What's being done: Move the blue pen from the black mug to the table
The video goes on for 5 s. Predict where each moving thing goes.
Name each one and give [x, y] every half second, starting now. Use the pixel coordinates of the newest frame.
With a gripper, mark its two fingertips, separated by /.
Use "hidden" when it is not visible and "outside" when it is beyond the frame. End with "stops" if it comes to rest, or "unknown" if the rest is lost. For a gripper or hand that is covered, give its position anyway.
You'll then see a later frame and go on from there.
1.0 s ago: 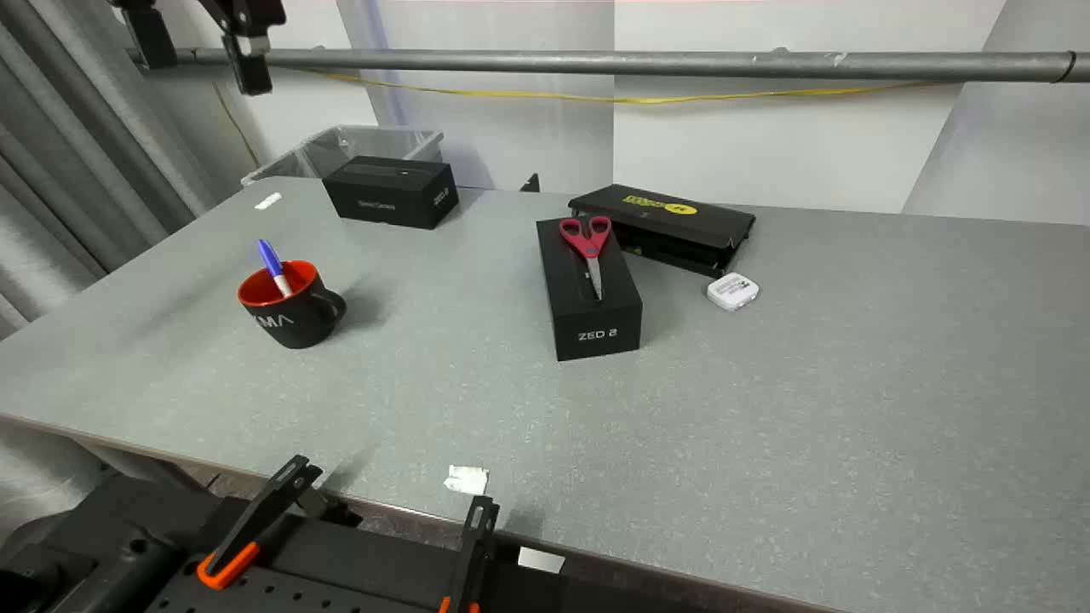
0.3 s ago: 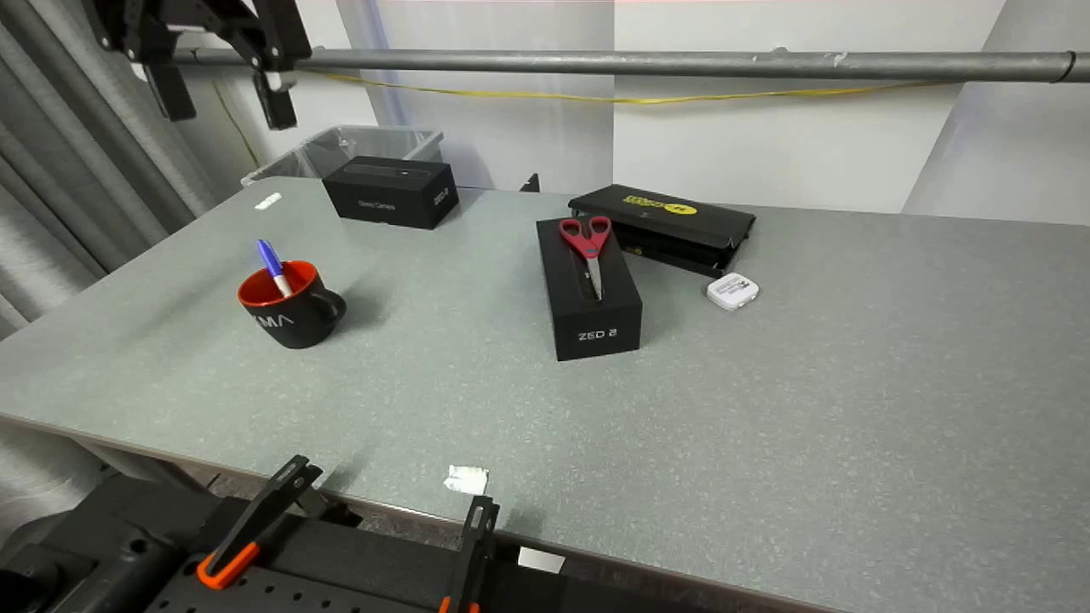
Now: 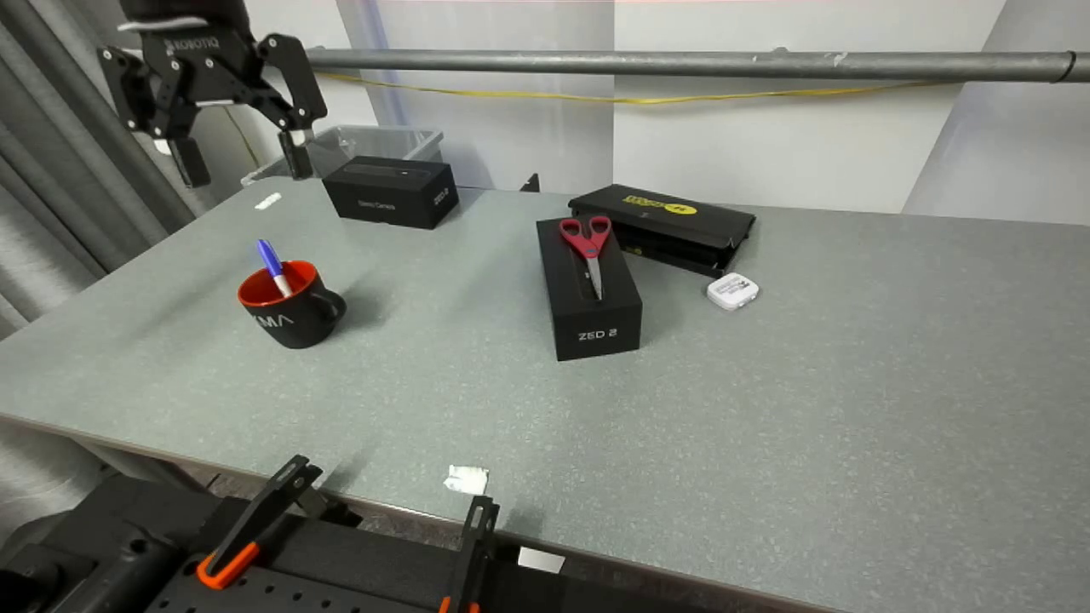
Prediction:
blue-capped pen: [281, 284] [281, 284] [281, 284] [281, 284] [281, 284] [281, 284] [281, 284] [281, 284] [274, 286] [267, 275] [269, 218]
gripper: [304, 175]/[210, 183] [294, 201]/[198, 219] [299, 203]/[206, 221] [311, 223]/[230, 241] [284, 230]/[203, 250] [293, 234]/[213, 253] [300, 238]/[224, 256] [293, 251]/[232, 266] [274, 259]/[257, 264] [269, 250]/[257, 253] [232, 173]/[218, 177]

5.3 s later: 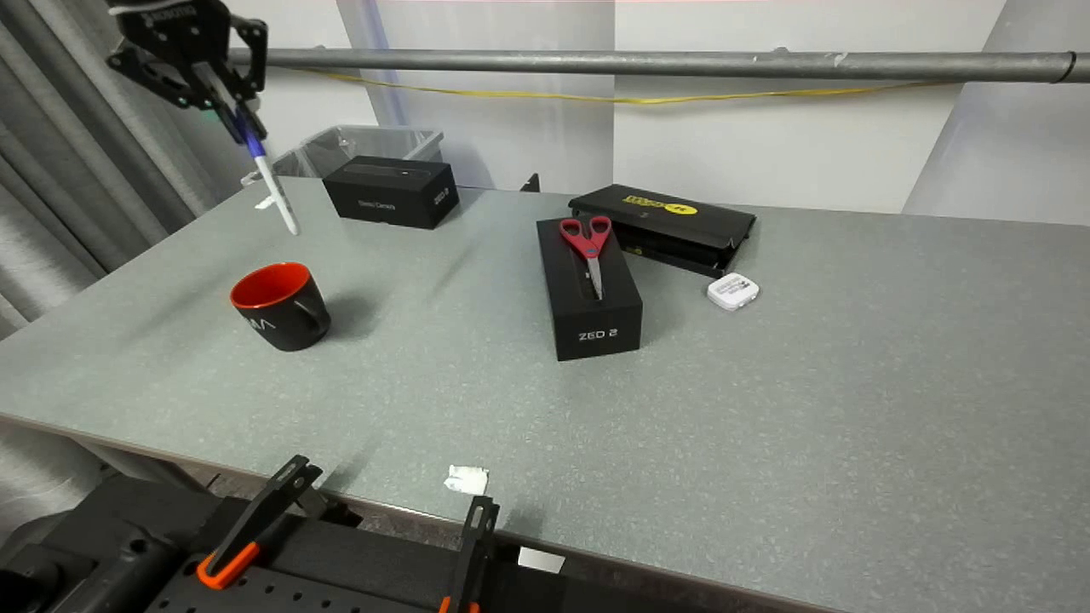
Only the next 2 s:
blue-capped pen: [271, 182] [394, 241] [443, 276] [451, 284] [460, 293]
gripper: [264, 134]/[251, 138] [424, 203]/[413, 205] [448, 239]/[438, 240] [461, 252]/[449, 252] [478, 239]/[435, 242]

